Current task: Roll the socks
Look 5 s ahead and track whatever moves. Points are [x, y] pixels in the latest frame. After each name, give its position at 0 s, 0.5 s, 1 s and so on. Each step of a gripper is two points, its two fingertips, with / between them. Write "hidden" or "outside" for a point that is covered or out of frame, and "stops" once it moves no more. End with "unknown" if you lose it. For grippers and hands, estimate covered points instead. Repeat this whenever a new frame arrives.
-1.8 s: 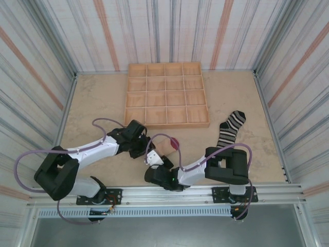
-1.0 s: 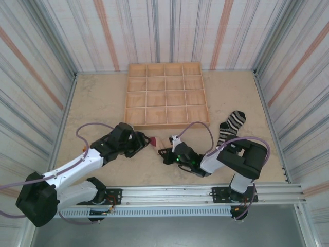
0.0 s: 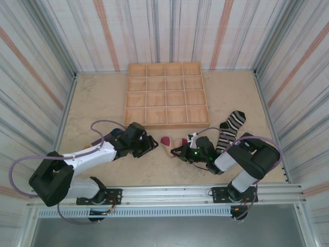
beige sock with red toe: [174, 146] [174, 146] [174, 146] [163, 148] [154, 152] [156, 152] [155, 150] [156, 145] [160, 145] [164, 146] [166, 147]
robot's left gripper: [148, 150]/[158, 145] [159, 150]/[169, 146] [166, 147]/[170, 146] [157, 146]/[158, 145] [146, 154]/[147, 153] [145, 155]/[146, 154] [144, 154]/[147, 152] [138, 152]/[148, 145] [137, 153]/[147, 147] [143, 152]/[153, 147] [156, 148]/[164, 146]
robot's right gripper: [172, 151]/[172, 152] [172, 152]/[172, 152] [171, 152]/[171, 152] [160, 148]/[164, 149] [148, 162]/[157, 156] [147, 164]/[154, 158] [150, 159]/[151, 158] [155, 151]/[156, 151] [160, 152]/[161, 152] [166, 154]/[167, 154] [169, 154]/[169, 155]

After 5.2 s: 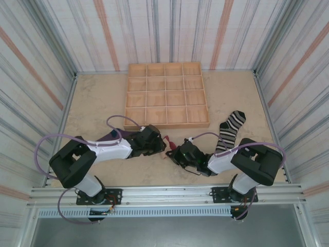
beige sock with red toe: [167, 147] [166, 147] [161, 150] [158, 149] [156, 147] [158, 146] [160, 145] [162, 145] [165, 144] [167, 143] [169, 141]
robot's left gripper: [158, 148]/[165, 146] [163, 146]/[165, 146] [155, 149]/[158, 149] [152, 151]/[155, 150] [150, 150]/[154, 149] [144, 148]/[154, 144] [150, 148]/[159, 145] [158, 145]/[162, 144] [161, 144]/[164, 143] [165, 143]/[167, 143] [166, 142]/[168, 142]
robot's right gripper: [169, 154]/[169, 155] [169, 152]/[172, 154] [167, 152]/[176, 150] [153, 160]/[161, 154] [156, 156]/[157, 155] [160, 151]/[161, 151] [162, 151]/[162, 151] [164, 151]/[164, 151] [165, 150]/[168, 153] [170, 150]/[179, 153] [168, 144]/[175, 146]

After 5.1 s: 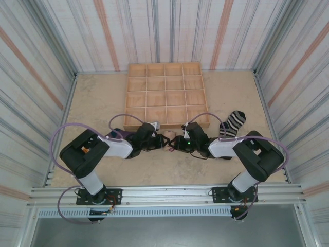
beige sock with red toe: [170, 140] [173, 141] [177, 142] [189, 122] [195, 111] [194, 114] stops
black and white striped sock: [229, 134] [229, 134] [229, 134] [229, 134] [229, 134] [229, 134] [229, 134] [229, 134] [229, 134] [227, 134] [213, 135]
robot's left gripper: [167, 142]/[169, 141] [167, 140]/[170, 139] [161, 145]/[171, 143] [150, 137]/[165, 135] [143, 144]/[158, 141] [141, 148]/[156, 145] [141, 148]/[156, 145] [144, 149]/[159, 147] [147, 149]/[162, 147] stops
robot's right gripper: [169, 144]/[175, 146] [171, 143]/[172, 143] [179, 145]/[180, 145] [192, 125]/[193, 125] [197, 114]/[198, 115] [194, 119]/[195, 119] [192, 118]/[199, 119] [195, 110]/[209, 112] [210, 132]/[226, 139] [206, 143]/[220, 151] [185, 147]/[199, 151]

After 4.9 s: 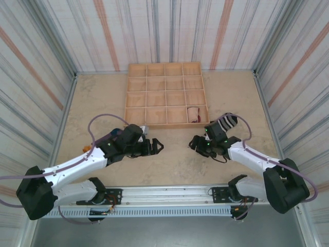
black and white striped sock: [216, 133] [200, 140] [200, 141] [199, 141] [198, 142] [196, 143] [189, 145] [186, 146] [186, 146] [190, 142] [195, 143]
robot's left gripper: [148, 150]/[163, 147] [145, 154]/[158, 149] [152, 157]/[162, 152] [168, 157]/[175, 153] [173, 156]/[178, 152] [172, 156]/[172, 156] [164, 157]/[164, 157] [163, 158]/[163, 158] [162, 159]/[162, 158] [152, 159]/[162, 151] [152, 160]/[162, 153]
robot's right gripper: [190, 145]/[204, 150] [168, 152]/[183, 155] [171, 148]/[186, 149] [187, 152]/[201, 153] [190, 151]/[204, 152] [187, 157]/[197, 155] [177, 168]/[185, 162] [167, 170]/[173, 163] [170, 165]/[170, 165] [174, 161]/[174, 161] [183, 158]/[183, 158]

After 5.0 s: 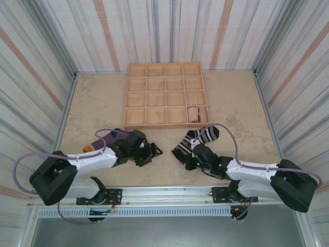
black and white striped sock: [195, 143] [195, 143] [195, 143] [195, 143] [191, 143] [184, 145] [179, 148] [180, 147] [186, 143] [191, 142] [196, 141]
robot's left gripper: [152, 160]/[162, 153] [164, 157]/[171, 153] [171, 154]/[176, 152] [173, 152]/[175, 151] [170, 152]/[170, 152] [160, 157]/[161, 156] [158, 159]/[159, 158] [152, 159]/[159, 155] [147, 159]/[156, 154] [149, 156]/[157, 152] [156, 153]/[164, 150]
robot's right gripper: [183, 158]/[183, 158] [183, 159]/[183, 159] [181, 157]/[181, 157] [180, 156]/[180, 156] [176, 158]/[183, 155] [163, 166]/[171, 158] [160, 166]/[165, 160] [163, 161]/[163, 161] [168, 157]/[168, 157] [175, 154]/[175, 154] [180, 150]/[180, 150]

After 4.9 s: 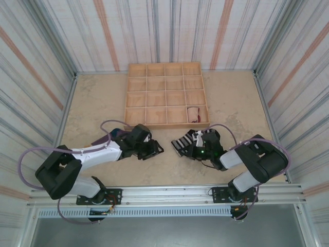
black and white striped sock: [195, 141] [197, 140] [198, 139] [198, 139] [198, 139] [190, 143] [178, 150] [177, 150] [176, 148] [177, 146] [180, 145]
robot's left gripper: [155, 154]/[163, 151] [162, 149]/[170, 146] [171, 145]/[179, 143] [176, 143]/[181, 142] [181, 141]/[181, 141] [168, 147]/[168, 147] [156, 155]/[157, 155] [155, 156]/[156, 156] [153, 157]/[154, 156] [143, 155]/[154, 149] [142, 154]/[152, 148]
robot's right gripper: [179, 151]/[180, 151] [184, 148]/[184, 148] [184, 149]/[184, 149] [184, 148]/[184, 148] [185, 145]/[188, 147] [185, 150]/[195, 151] [165, 165]/[175, 156] [157, 169]/[164, 161] [160, 163]/[160, 163] [163, 159]/[163, 159] [168, 156]/[169, 156]

